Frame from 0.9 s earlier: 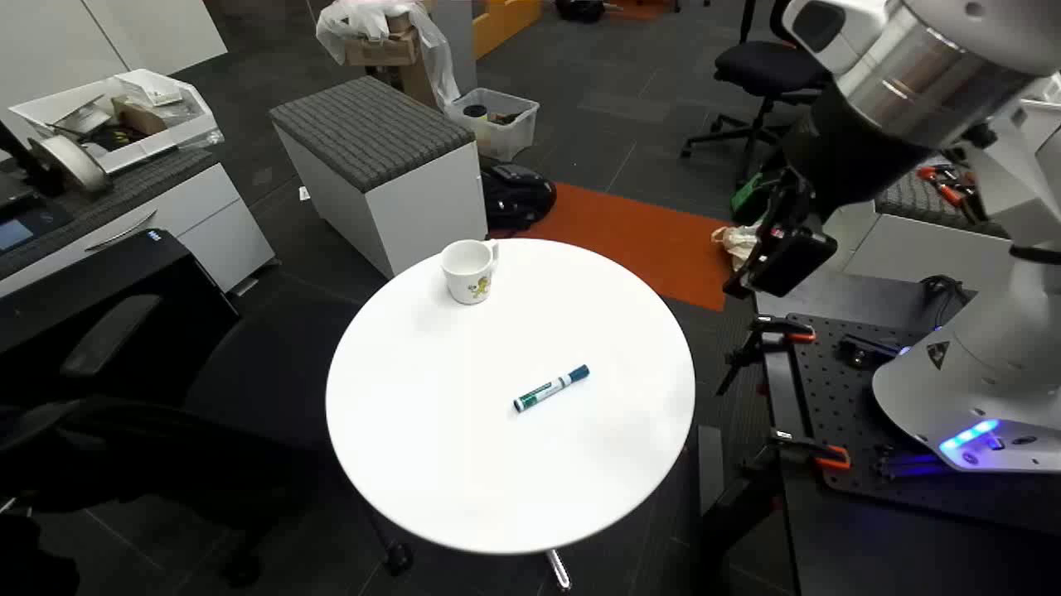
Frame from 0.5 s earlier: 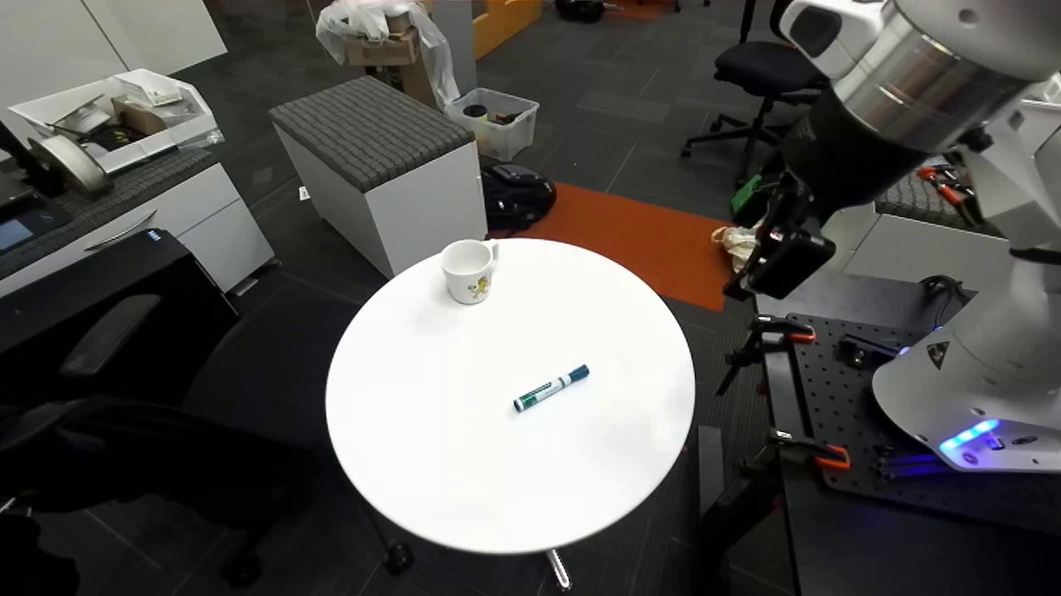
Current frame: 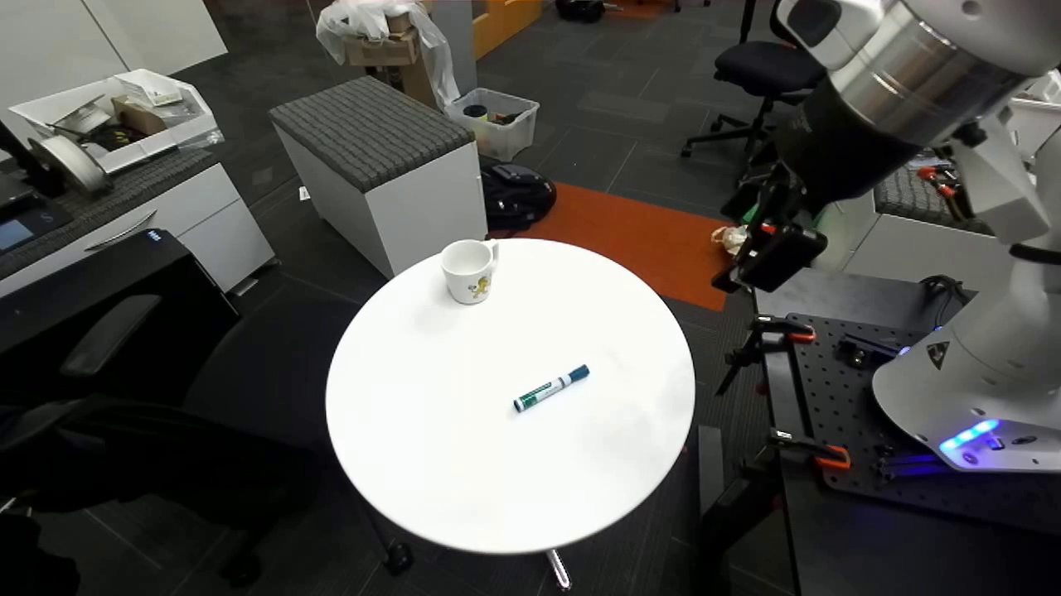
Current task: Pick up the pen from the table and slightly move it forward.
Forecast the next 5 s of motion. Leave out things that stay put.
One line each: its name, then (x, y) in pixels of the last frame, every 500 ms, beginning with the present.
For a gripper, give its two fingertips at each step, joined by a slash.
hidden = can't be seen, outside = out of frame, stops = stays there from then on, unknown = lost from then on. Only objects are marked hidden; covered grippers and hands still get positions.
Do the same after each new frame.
gripper: (726, 217)/(720, 284) (669, 217)/(671, 284) (629, 253)/(646, 311) (593, 282)/(617, 336) (555, 287)/(576, 336) (548, 311)/(567, 359) (549, 341)/(570, 391) (549, 341)/(571, 390) (548, 343)/(570, 391) (542, 351)/(570, 396) (534, 363)/(565, 404)

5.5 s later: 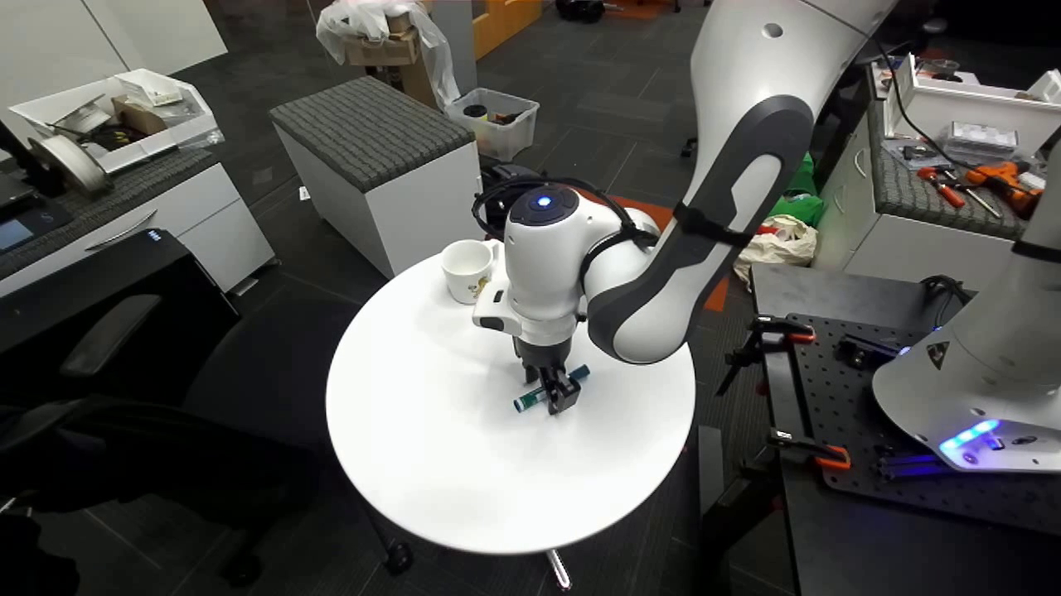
green marker pen: (550, 389) (548, 385) (531, 376) (498, 361) (470, 362) (444, 363) (442, 372) stops
gripper: (532, 379)/(554, 408) (532, 387)/(539, 396) (517, 379)/(523, 388) (480, 360)/(485, 369) (441, 353)/(444, 363) (430, 364)/(432, 373) (420, 363)/(423, 388) (411, 349)/(412, 395) (411, 331)/(409, 380) (433, 300)/(430, 350) (447, 291)/(445, 342)

